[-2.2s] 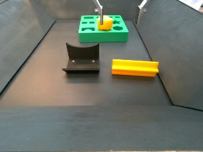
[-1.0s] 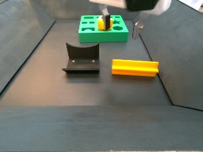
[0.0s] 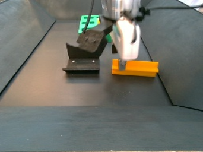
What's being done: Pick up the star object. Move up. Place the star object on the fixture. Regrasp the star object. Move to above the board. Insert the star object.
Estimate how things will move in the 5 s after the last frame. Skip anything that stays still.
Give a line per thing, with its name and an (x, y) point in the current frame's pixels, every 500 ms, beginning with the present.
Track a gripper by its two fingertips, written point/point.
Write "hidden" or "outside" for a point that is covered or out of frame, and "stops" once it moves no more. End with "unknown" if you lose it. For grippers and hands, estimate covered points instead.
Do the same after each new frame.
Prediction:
yellow star-shaped peg: (135, 68) (135, 68) (135, 69) (136, 65) (138, 59) (140, 47) (144, 31) (132, 19) (119, 8) (104, 1) (89, 5)
gripper: (114, 54)/(121, 68) (117, 66)/(119, 75) (117, 66)/(117, 73) (118, 65)/(119, 72) (119, 58)/(120, 64) (119, 47)/(121, 54) (122, 30)/(123, 36) (117, 15)/(120, 20) (101, 4)/(107, 8) (86, 2)/(97, 6) (77, 13)/(89, 16)

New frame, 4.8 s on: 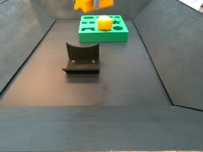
yellow star-shaped peg: (94, 1) (82, 11) (80, 13) (82, 16) (82, 26) (82, 36) (82, 46) stops
gripper: (80, 3)/(92, 6) (73, 19)/(86, 21) (73, 19)/(87, 20) (75, 23)/(88, 23) (77, 43)/(89, 43) (77, 60)/(88, 59) (73, 61)/(91, 60) (67, 50)/(92, 49) (64, 34)/(91, 34) (62, 9)/(89, 8) outside

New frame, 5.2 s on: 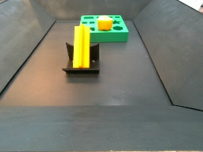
yellow star-shaped peg: (82, 46) (82, 46) (82, 46) (82, 46) (82, 46) (82, 46) (82, 46) (82, 46) (76, 31) (71, 16) (73, 5)
gripper: outside outside outside outside outside outside (68, 19)/(93, 17) (71, 37)/(93, 35) (74, 29)/(85, 29) (68, 7)/(81, 8) outside

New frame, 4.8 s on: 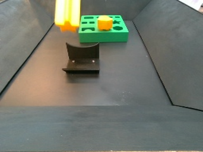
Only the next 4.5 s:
yellow star-shaped peg: (68, 7) (81, 2) (99, 0) hidden hidden (114, 1) (115, 2) (116, 5) (117, 8) (115, 9)

